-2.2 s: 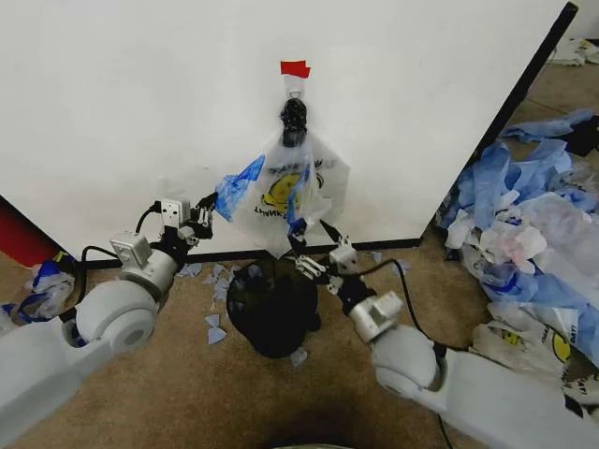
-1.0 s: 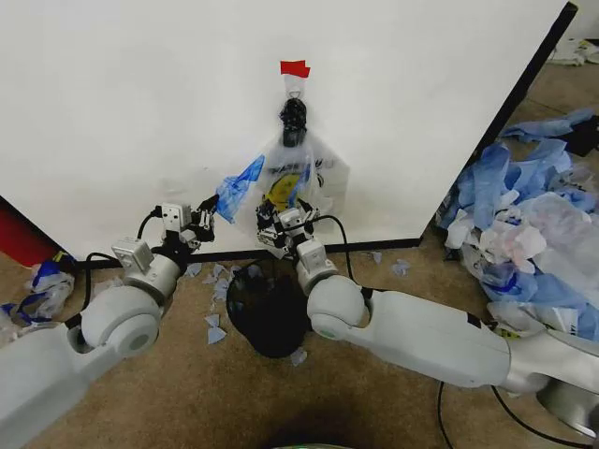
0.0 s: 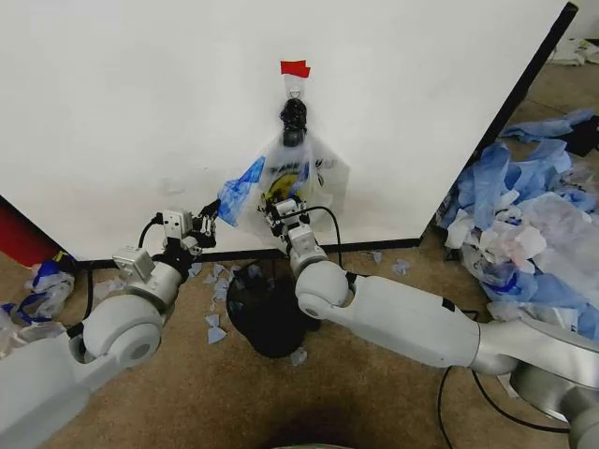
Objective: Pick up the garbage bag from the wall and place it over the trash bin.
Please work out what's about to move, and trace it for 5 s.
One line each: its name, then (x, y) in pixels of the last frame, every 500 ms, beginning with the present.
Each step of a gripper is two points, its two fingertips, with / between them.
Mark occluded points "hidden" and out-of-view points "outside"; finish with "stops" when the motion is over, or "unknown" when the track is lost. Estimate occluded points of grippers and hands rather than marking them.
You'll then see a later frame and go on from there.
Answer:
translucent plastic bag with blue handles: (272, 197) (273, 196) (274, 195) (274, 194) (285, 193) (289, 195) (285, 207) (278, 219) (263, 209) (255, 217) (254, 236)
robot's left gripper: (218, 201)/(218, 201) (219, 205)/(219, 205) (215, 204)/(215, 204) (212, 201)/(212, 201) (205, 190)/(206, 190) (212, 198)/(212, 198) (203, 218)/(203, 218) (194, 218)/(194, 218) (150, 207)/(151, 207) (137, 215)/(138, 215) (159, 228)/(159, 228)
robot's right gripper: (290, 194)/(269, 201) (284, 197)/(283, 197) (279, 196)/(279, 196) (301, 184)/(301, 184) (349, 184)/(349, 184) (359, 196)/(359, 196) (354, 208)/(354, 208) (353, 214)/(353, 214) (344, 200)/(344, 200) (334, 207)/(334, 207) (319, 217)/(319, 217)

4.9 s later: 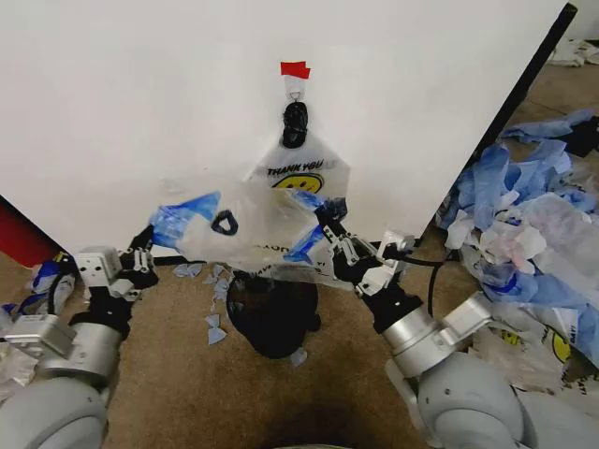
translucent plastic bag with blue handles: (255, 234) (251, 244) (247, 254) (245, 261) (250, 259) (252, 259) (251, 258) (251, 254) (252, 258) (253, 266) (255, 272)
robot's left gripper: (151, 227)/(151, 227) (172, 228)/(172, 228) (179, 225)/(179, 225) (178, 230)/(179, 230) (186, 230)/(186, 230) (187, 232)/(188, 232) (186, 234)/(186, 234) (186, 231)/(187, 231) (187, 232)/(188, 232) stops
robot's right gripper: (321, 214)/(321, 214) (295, 226)/(295, 226) (255, 238)/(255, 238) (228, 224)/(228, 224) (227, 222)/(227, 222) (218, 219)/(218, 219) (208, 214)/(208, 214) (199, 209)/(199, 209) (210, 224)/(210, 224) (239, 250)/(239, 250) (271, 261)/(271, 261)

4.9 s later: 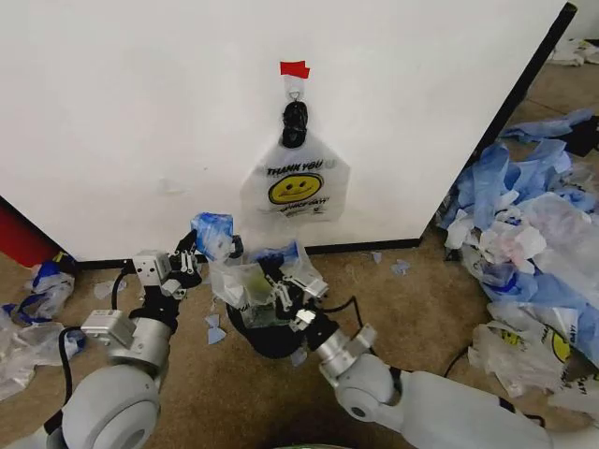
translucent plastic bag with blue handles: (255, 271) (257, 276) (260, 281) (264, 293) (269, 308) (273, 320) stops
robot's left gripper: (193, 232)/(193, 232) (182, 257)/(182, 257) (180, 290)/(181, 290) (184, 315)/(184, 315) (193, 340)/(193, 340) (200, 366)/(200, 366) (204, 367)/(204, 367) (202, 363)/(203, 363) (200, 359)/(200, 359) (196, 354)/(196, 354) (195, 351)/(196, 351)
robot's right gripper: (265, 262)/(265, 262) (300, 258)/(300, 258) (332, 268)/(332, 268) (339, 281)/(339, 281) (347, 298)/(347, 298) (352, 311)/(352, 311) (351, 309)/(351, 309) (347, 305)/(347, 305) (342, 304)/(342, 304) (346, 301)/(346, 301) (348, 299)/(348, 299)

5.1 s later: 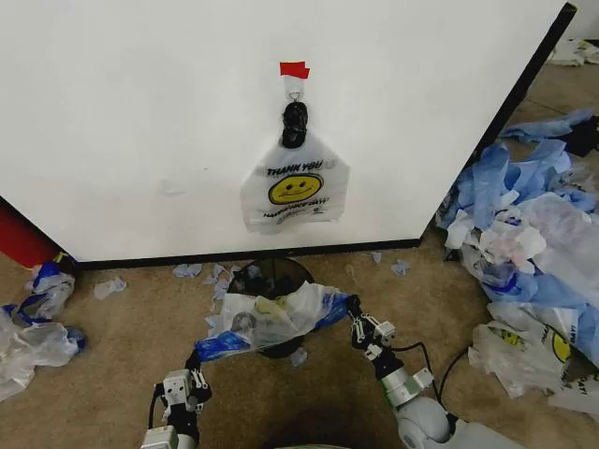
robot's left gripper: (197, 351)/(197, 351) (196, 350)/(196, 350) (197, 350)/(197, 350) (188, 354)/(201, 351) (176, 363)/(213, 356) (170, 366)/(215, 358) (168, 361)/(213, 354) (166, 359)/(211, 351) (161, 338)/(206, 333) (156, 323)/(203, 319) (180, 265)/(224, 272)
robot's right gripper: (346, 298)/(346, 298) (345, 300)/(345, 300) (349, 301)/(349, 301) (352, 303)/(352, 303) (354, 305)/(347, 308) (365, 311)/(342, 322) (346, 330)/(323, 342) (317, 350)/(296, 360) (321, 350)/(301, 359) (324, 344)/(305, 352) (329, 338)/(310, 345)

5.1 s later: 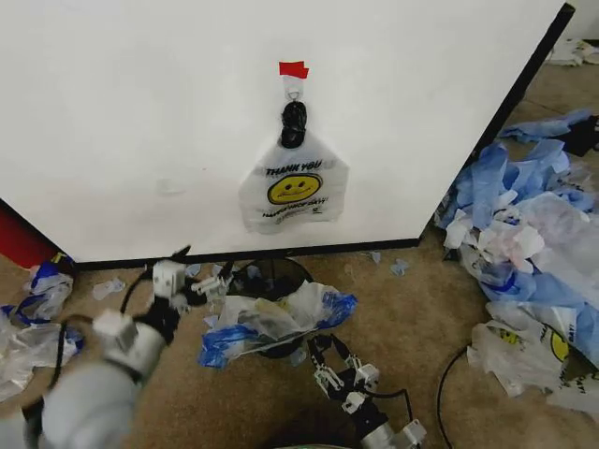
robot's left gripper: (192, 245)/(232, 256) (200, 258)/(227, 277) (163, 236)/(186, 240) (193, 216)/(216, 216) (252, 240)/(271, 249) (258, 255)/(277, 267) (252, 258)/(270, 271) (260, 256)/(278, 270) (251, 256)/(269, 269) (254, 266)/(268, 276) (265, 269)/(269, 272)
robot's right gripper: (330, 337)/(311, 343) (317, 327)/(299, 333) (323, 325)/(304, 331) (329, 318)/(310, 324) (336, 311)/(317, 316) (338, 308)/(319, 312) (339, 307)/(321, 311) (340, 304)/(323, 308) (342, 303)/(325, 307) (342, 300)/(326, 303) (342, 300)/(328, 303)

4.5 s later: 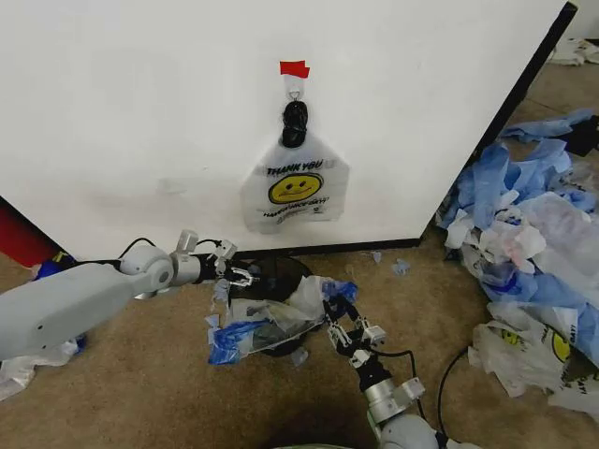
translucent plastic bag with blue handles: (277, 318) (277, 313) (277, 308) (264, 295) (253, 279) (262, 271) (265, 278) (270, 288) (275, 298) stops
black mesh trash bin: (273, 305) (271, 300) (268, 296) (248, 288) (232, 281) (240, 282) (242, 294) (247, 303) (252, 311) stops
robot's left gripper: (254, 266)/(268, 276) (265, 269)/(269, 272) (255, 265)/(255, 265) (228, 250)/(229, 250) (198, 257)/(199, 257) (207, 259)/(207, 259) (204, 276)/(204, 276) (206, 285)/(207, 285) (214, 296)/(215, 296) (218, 296)/(218, 296) (218, 302)/(220, 302)
robot's right gripper: (342, 300)/(326, 303) (342, 300)/(328, 303) (339, 299)/(327, 302) (333, 300)/(322, 303) (326, 302)/(315, 305) (334, 297)/(323, 300) (337, 296)/(326, 298) (338, 296)/(328, 298) (343, 294)/(332, 297) stops

